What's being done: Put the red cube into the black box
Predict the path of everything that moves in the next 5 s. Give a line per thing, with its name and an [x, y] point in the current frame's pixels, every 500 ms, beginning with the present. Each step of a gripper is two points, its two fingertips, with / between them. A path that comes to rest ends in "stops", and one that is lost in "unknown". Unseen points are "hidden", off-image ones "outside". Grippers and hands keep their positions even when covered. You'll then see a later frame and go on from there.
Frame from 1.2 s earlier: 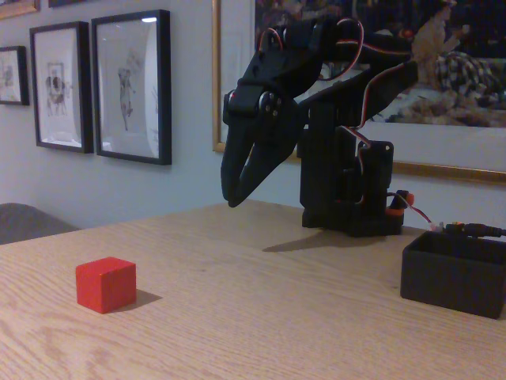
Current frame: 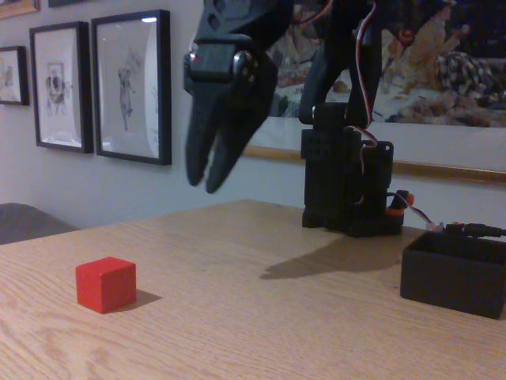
red cube: [106, 284] [106, 284] [106, 284] [106, 284] [106, 284] [114, 282] [118, 280] [124, 270] [225, 184] [387, 96] [464, 183]
black robot gripper: [194, 186]/[210, 192] [143, 227]/[174, 228] [112, 253]/[151, 248] [95, 266]/[139, 258] [84, 270]/[133, 259] [85, 284]/[134, 269] [90, 296]/[134, 277] [100, 288]/[139, 268] [209, 197]/[232, 182] [385, 103]/[379, 93] [470, 197]/[447, 184]

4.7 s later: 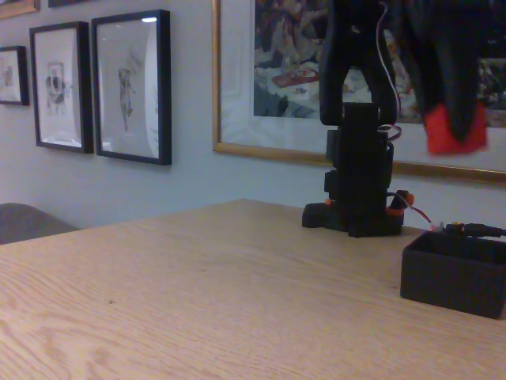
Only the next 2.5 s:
red cube: [455, 129] [470, 219] [441, 274] stops
black robot gripper: [461, 140]/[440, 127] [477, 235]/[452, 222] [478, 240]/[441, 231] [393, 220]/[371, 216] [309, 200]/[300, 200] [224, 180]/[229, 184]

